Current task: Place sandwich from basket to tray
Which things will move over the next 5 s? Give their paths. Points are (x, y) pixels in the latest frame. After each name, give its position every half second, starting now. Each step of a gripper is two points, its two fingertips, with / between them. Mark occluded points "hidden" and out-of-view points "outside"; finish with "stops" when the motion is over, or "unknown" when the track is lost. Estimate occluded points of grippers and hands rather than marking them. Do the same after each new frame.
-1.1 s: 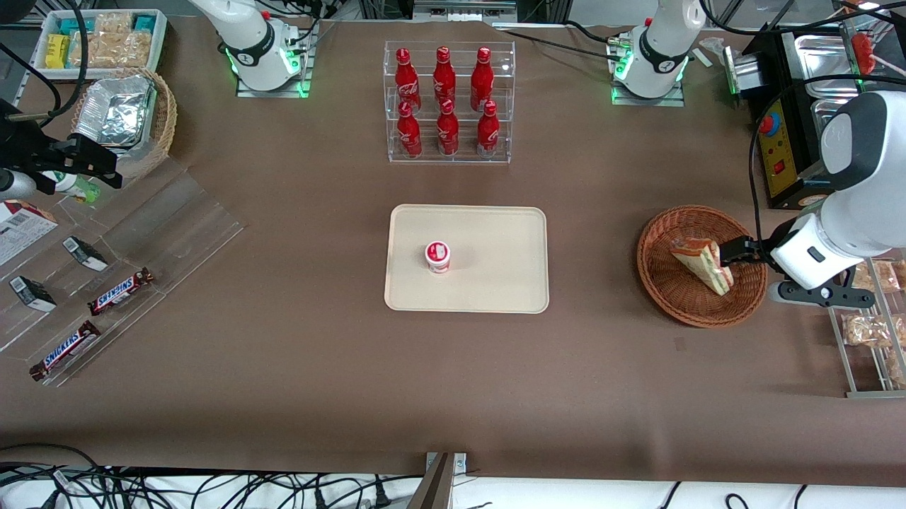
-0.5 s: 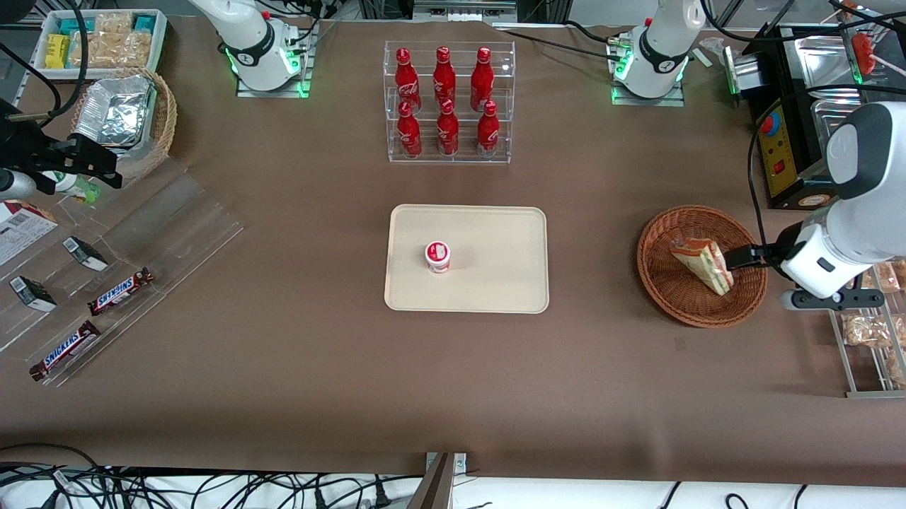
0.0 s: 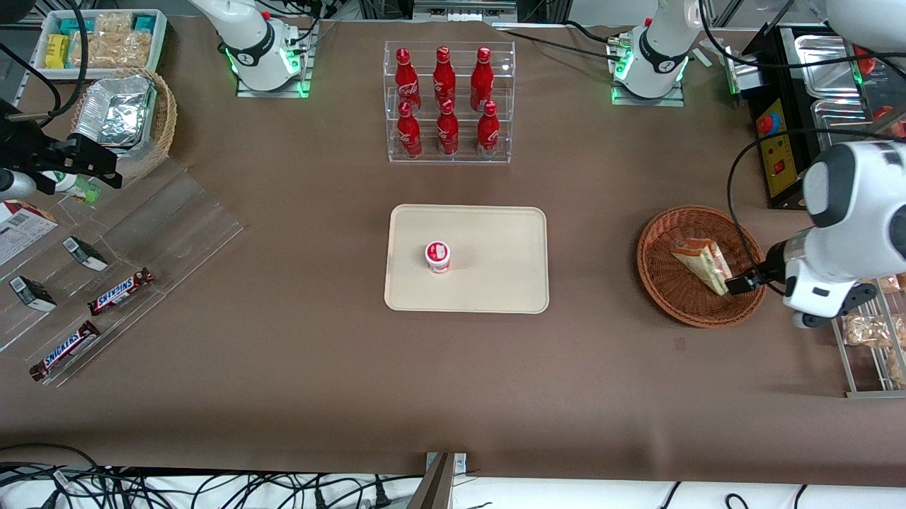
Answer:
triangular sandwich: (704, 264) (704, 264) (704, 264) (703, 264) (655, 259) (607, 254) (560, 249) (535, 247) (510, 245) (504, 247) (502, 246)
gripper: (729, 284)/(768, 263) (701, 280)/(733, 256) (698, 268)/(727, 245) (704, 264)/(716, 253) (698, 262)/(712, 252) (635, 251)/(653, 245) (547, 238)/(565, 237) (506, 228)/(523, 228) (501, 237)/(517, 236) (494, 237)/(509, 237) (492, 241)/(513, 241)

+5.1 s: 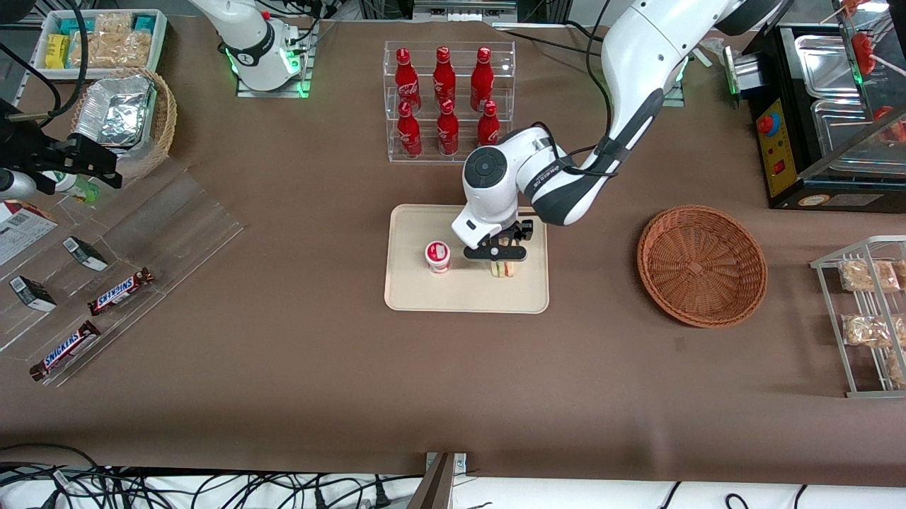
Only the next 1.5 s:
gripper: (490, 243)/(517, 243) (523, 263)/(565, 256) (610, 269)/(660, 262) (676, 267)/(728, 269)

